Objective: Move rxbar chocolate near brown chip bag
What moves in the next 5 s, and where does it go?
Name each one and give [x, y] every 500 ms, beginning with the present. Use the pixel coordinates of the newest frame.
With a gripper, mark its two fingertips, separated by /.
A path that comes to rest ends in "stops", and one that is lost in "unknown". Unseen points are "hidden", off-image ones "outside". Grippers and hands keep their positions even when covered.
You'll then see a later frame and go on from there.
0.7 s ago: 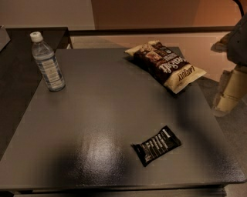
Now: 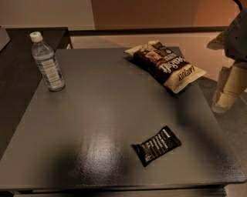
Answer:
black snack bar: [156, 146] [156, 146] [156, 146] [156, 146] [156, 146] [156, 146] [156, 146] [156, 146] [154, 143] [145, 136] [129, 122]
robot gripper: [207, 47]/[217, 111] [198, 61]/[224, 123] [188, 76]/[230, 135] [171, 99]/[217, 161] [155, 111]/[203, 171] [146, 119]/[190, 174] [144, 127]/[179, 170] [146, 135]/[167, 163] [146, 135]/[160, 154] [139, 128]/[152, 145] [123, 114]/[134, 131]

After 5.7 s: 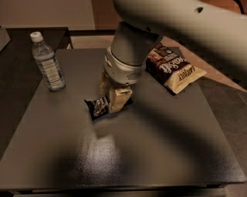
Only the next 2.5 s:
black snack bar: [108, 104] [100, 94] [95, 88] [91, 86] [88, 84] [86, 83]
robot gripper: [103, 96]/[112, 112] [96, 88]/[102, 101] [92, 82]/[96, 95] [89, 80]/[93, 92] [86, 79]/[90, 90] [85, 78]/[88, 89]

